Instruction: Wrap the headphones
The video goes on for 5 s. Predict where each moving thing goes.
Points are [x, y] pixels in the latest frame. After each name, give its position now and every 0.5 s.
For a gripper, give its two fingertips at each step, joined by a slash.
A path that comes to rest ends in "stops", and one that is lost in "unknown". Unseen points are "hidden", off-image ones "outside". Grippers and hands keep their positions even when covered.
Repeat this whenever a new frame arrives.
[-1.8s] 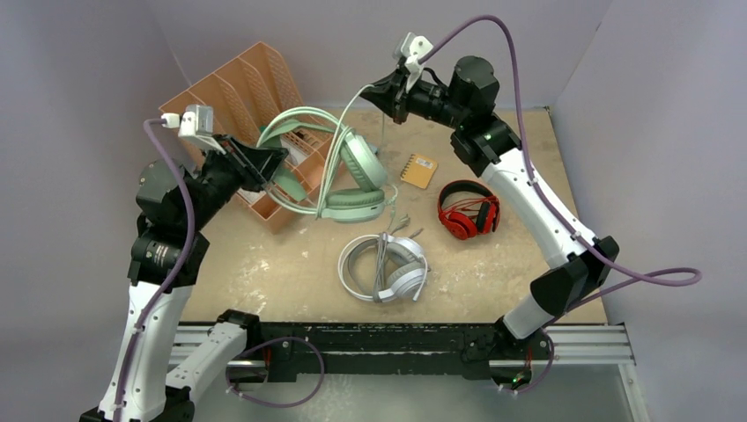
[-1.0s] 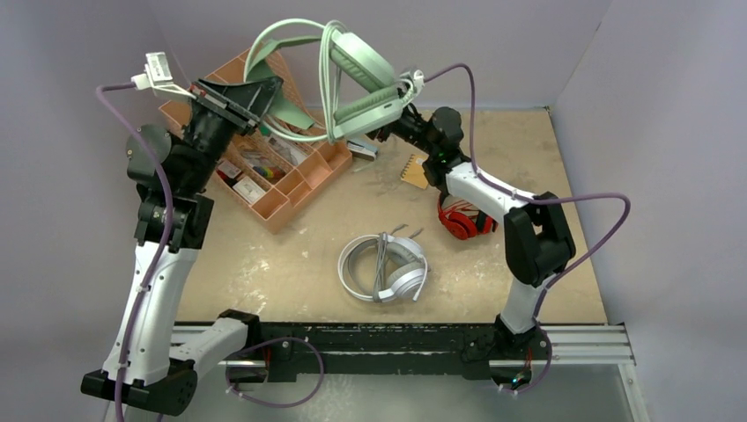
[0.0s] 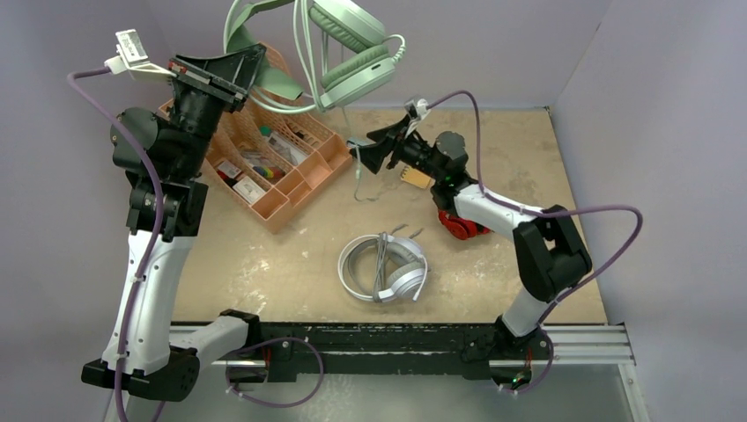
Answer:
mint green headphones: [314, 48] [313, 45] [311, 44] [303, 45] [297, 92] [290, 140] [316, 182] [339, 188] [330, 139] [328, 130] [329, 137]
robot's left gripper: [259, 46]/[260, 44] [256, 43]/[257, 42] [254, 42]/[255, 41] [246, 38]/[247, 36] [222, 58]/[225, 57] [239, 131]/[242, 130] [282, 161]/[284, 162] [303, 155]/[304, 156] [289, 118]/[290, 118] [284, 110]/[284, 109] [286, 120]/[286, 120]
robot's right gripper: [350, 150]/[366, 135] [348, 161]/[363, 138] [335, 167]/[344, 158] [329, 184]/[329, 184] [315, 245]/[316, 245] [336, 194]/[337, 194] [380, 122]/[381, 122] [369, 132]/[371, 127] [349, 135]/[349, 135] [336, 149]/[337, 147] [362, 172]/[379, 159]

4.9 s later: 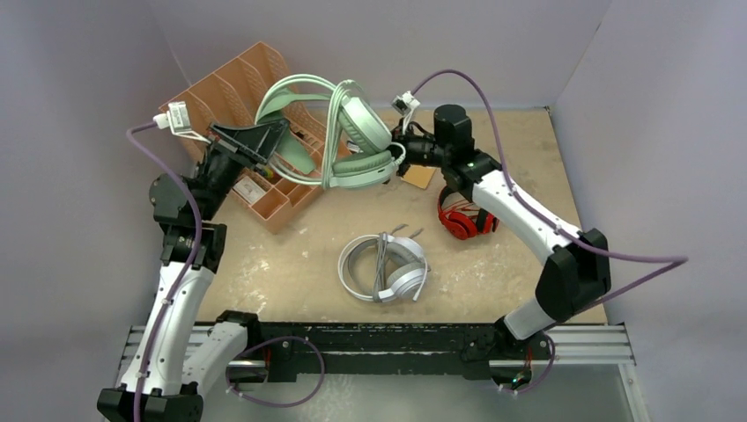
mint green headphones: [329, 135] [332, 150] [336, 163] [338, 168] [340, 172] [347, 176] [349, 163] [348, 144] [347, 142] [335, 134] [314, 103]
robot's left gripper: [284, 118]/[285, 118] [290, 131]/[291, 131] [297, 145]/[298, 145] [301, 149]/[302, 149] [302, 153]/[303, 153] [310, 159]/[311, 159] [312, 150]/[312, 149] [310, 134]/[309, 133] [309, 129]/[308, 129] [294, 113]/[293, 114] [262, 81]/[262, 82]
robot's right gripper: [356, 170]/[370, 157] [405, 160]/[434, 149] [372, 112]/[392, 104] [339, 138]/[357, 131] [333, 140]/[348, 133] [362, 132]/[380, 125] [422, 126]/[437, 119] [394, 148]/[402, 146] [365, 154]/[367, 149] [327, 133]/[329, 127] [381, 121]/[403, 113]

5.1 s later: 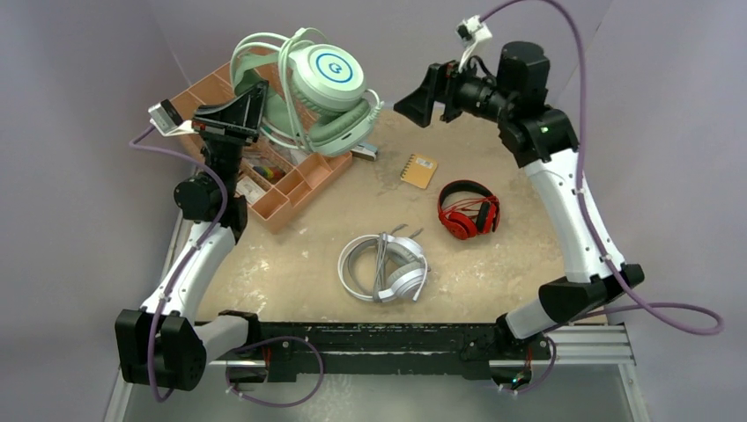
mint green headphones: [308, 94] [319, 101] [330, 116] [335, 126] [336, 130] [338, 136] [341, 135] [347, 138] [352, 145] [354, 156] [354, 166]
robot's left gripper: [263, 80]/[263, 80] [272, 87]/[273, 87] [284, 99]/[285, 100] [289, 104]/[290, 105] [292, 107]/[293, 108] [295, 109]/[296, 109] [298, 117]/[299, 117] [308, 123]/[309, 123] [313, 126]/[314, 126] [317, 132]/[318, 132] [300, 156]/[313, 151]
robot's right gripper: [395, 105]/[422, 93] [381, 72]/[407, 49] [354, 103]/[382, 80] [340, 74]/[368, 58] [330, 85]/[358, 72] [327, 94]/[354, 84] [340, 97]/[370, 85] [337, 107]/[367, 94] [336, 122]/[359, 108] [341, 131]/[355, 123] [354, 153]/[365, 149]

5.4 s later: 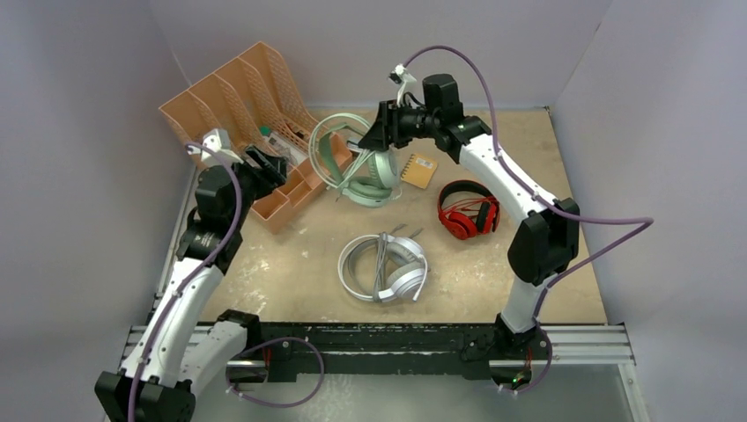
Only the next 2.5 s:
mint green headphones: [356, 162] [428, 128] [462, 136] [483, 147] stops
robot's left gripper: [265, 169]/[286, 159] [271, 178]/[290, 172] [274, 191]/[292, 185] [274, 193]/[292, 187] [263, 189]/[283, 183] [219, 151]/[243, 144]
robot's right gripper: [361, 143]/[372, 140] [436, 111]/[445, 116] [497, 134]/[501, 145] [498, 138]/[506, 158] [531, 133]/[555, 151] [481, 153]/[513, 146]

